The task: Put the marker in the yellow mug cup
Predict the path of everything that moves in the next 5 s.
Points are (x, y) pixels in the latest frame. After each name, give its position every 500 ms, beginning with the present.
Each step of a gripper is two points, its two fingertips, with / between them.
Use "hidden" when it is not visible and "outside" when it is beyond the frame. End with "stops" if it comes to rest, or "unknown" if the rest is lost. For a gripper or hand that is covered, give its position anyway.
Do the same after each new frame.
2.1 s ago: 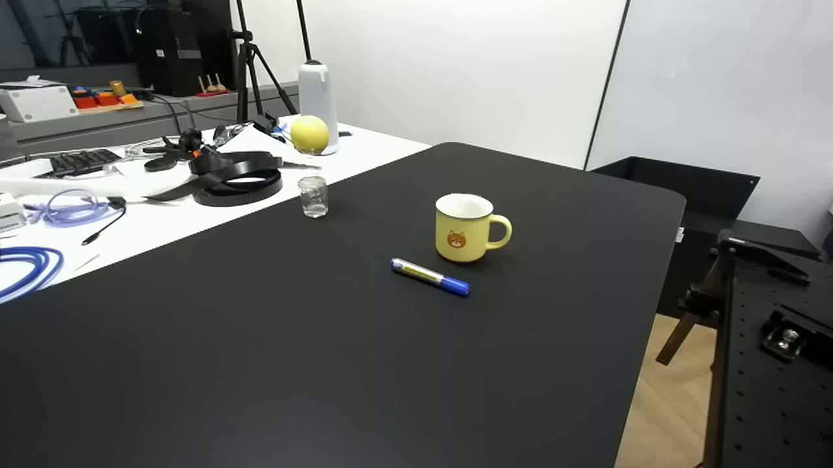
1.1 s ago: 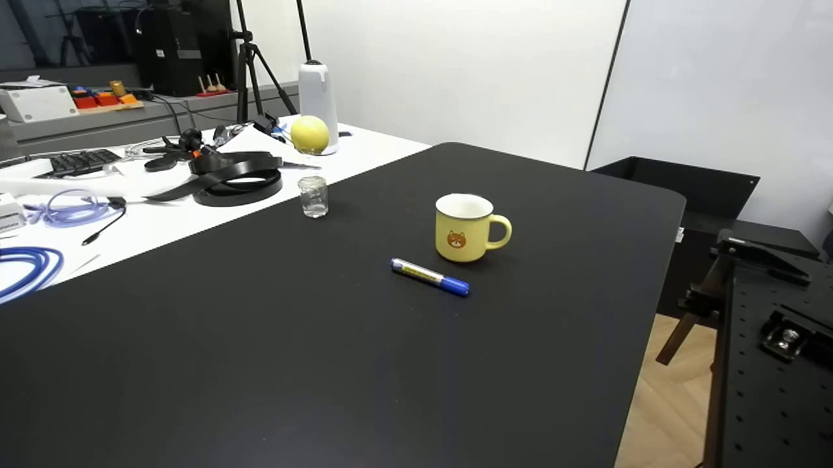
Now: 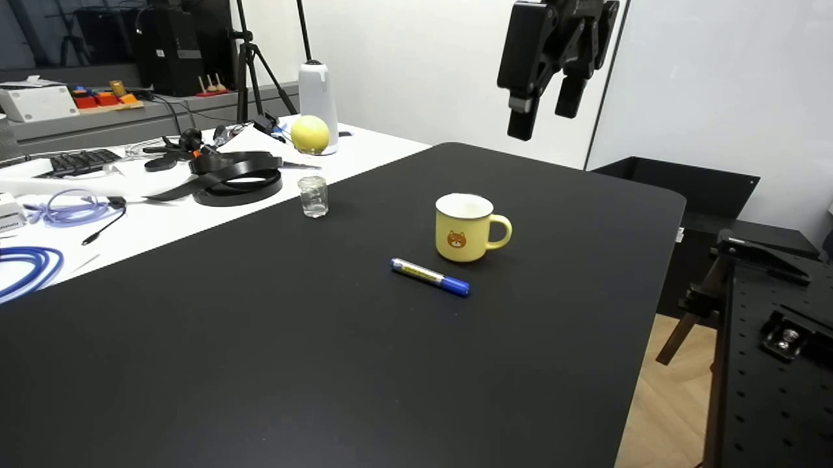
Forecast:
gripper: (562, 114)/(520, 134) (553, 136)/(513, 169) (527, 227)/(484, 267) (510, 264)/(466, 302) (468, 271)/(421, 302) (449, 280)/(407, 309) (450, 277)/(408, 306) (450, 277)/(408, 306) (438, 266)/(401, 298) (438, 240)/(410, 273) (434, 237)/(410, 269)

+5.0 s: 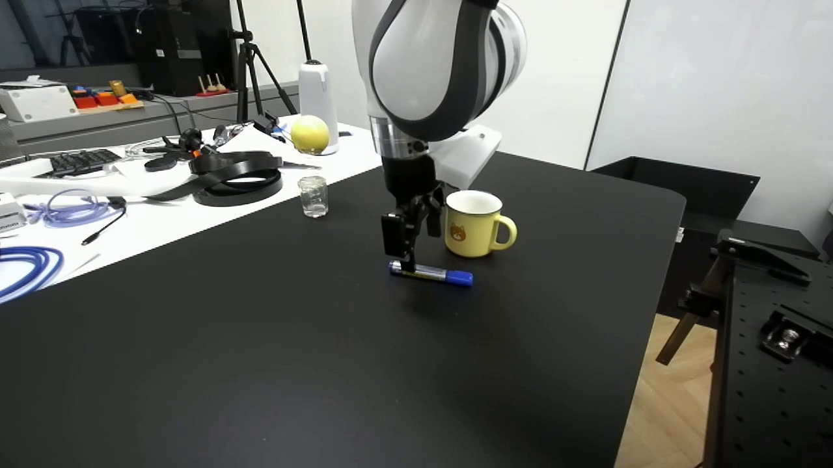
blue-capped marker: (431, 273) (432, 272) (433, 270) (431, 267) (424, 236) (414, 183) (418, 153) (439, 160) (452, 177) (458, 191) (464, 206)
gripper: (434, 237)/(410, 269) (430, 267)/(411, 302) (423, 269)/(412, 288) (417, 265)/(411, 275) (415, 243)/(408, 252) (404, 171)/(395, 178) (399, 137)/(390, 143) (432, 145)/(423, 150) (441, 147)/(430, 152) (440, 151)/(428, 156) (454, 175)/(437, 182)

